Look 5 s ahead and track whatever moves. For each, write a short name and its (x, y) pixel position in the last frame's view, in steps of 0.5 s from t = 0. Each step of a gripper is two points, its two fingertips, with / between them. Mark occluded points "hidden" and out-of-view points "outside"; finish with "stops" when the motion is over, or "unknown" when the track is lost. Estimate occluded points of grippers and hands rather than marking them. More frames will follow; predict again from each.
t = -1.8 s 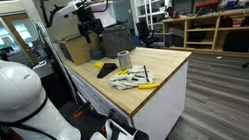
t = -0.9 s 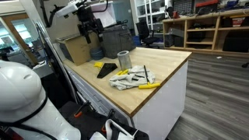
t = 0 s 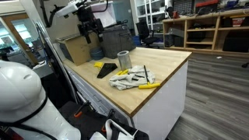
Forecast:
gripper: (102, 42)/(90, 43) (105, 43)/(95, 43) (116, 40)/(107, 41) (121, 37)/(113, 38) (120, 34)/(112, 35) (120, 34)/(112, 35) (120, 34)/(112, 35) (120, 34)/(112, 35) (120, 34)/(112, 35) (120, 35)/(113, 35) (122, 37)/(116, 38)

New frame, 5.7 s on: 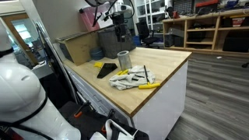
gripper: (124, 42)/(120, 42) (127, 50)/(124, 48) (133, 54)/(130, 53) (134, 55)/(131, 54) (134, 54)/(131, 53) (131, 60)/(130, 58) (127, 67)/(128, 64) (126, 70)/(130, 67) (124, 77)/(128, 73) (123, 77)/(128, 72) (125, 74)/(130, 70)

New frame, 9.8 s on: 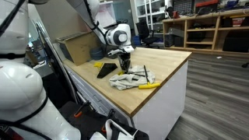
yellow T-handle hex key: (132, 73) (132, 66) (126, 56) (117, 48) (114, 44) (114, 43) (114, 44) (116, 48) (118, 52) (117, 52) (119, 54)
gripper: (126, 74)/(127, 73) (127, 67)/(128, 66) (122, 54)/(123, 54) (113, 47)/(114, 46) (111, 42)/(111, 41) (110, 40)/(111, 39) (110, 43)/(111, 42) (111, 47)/(112, 46) (115, 52)/(116, 50) (116, 53)/(118, 49) (119, 48)/(119, 43)

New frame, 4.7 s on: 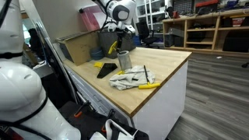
yellow T-handle hex key: (116, 52) (122, 56) (123, 58) (123, 58) (123, 58) (123, 58) (123, 58) (123, 58) (123, 58) (123, 58) hidden
gripper: (117, 52)/(118, 46) (120, 46)/(119, 41) (121, 44)/(118, 41) (123, 42)/(118, 42) (122, 42)/(116, 43) (122, 44)/(116, 45) (124, 58)/(120, 57) (123, 64)/(122, 62) (118, 65)/(118, 63) (120, 75)/(121, 73) (123, 77)/(124, 75)

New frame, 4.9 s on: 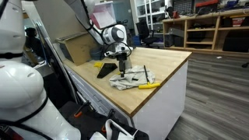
off-white cloth: (131, 78) (131, 78) (131, 78) (131, 78) (131, 78) (131, 79) (129, 79) (128, 79) (126, 80) (123, 81) (121, 81)
gripper: (123, 77)/(124, 76) (126, 73)/(126, 72) (126, 78)/(126, 76) (127, 76)/(127, 76) (120, 71)/(120, 71) (108, 73)/(108, 73) (102, 75)/(102, 75) (98, 76)/(98, 76) (91, 79)/(91, 79) (86, 79)/(86, 79) (81, 81)/(81, 81)

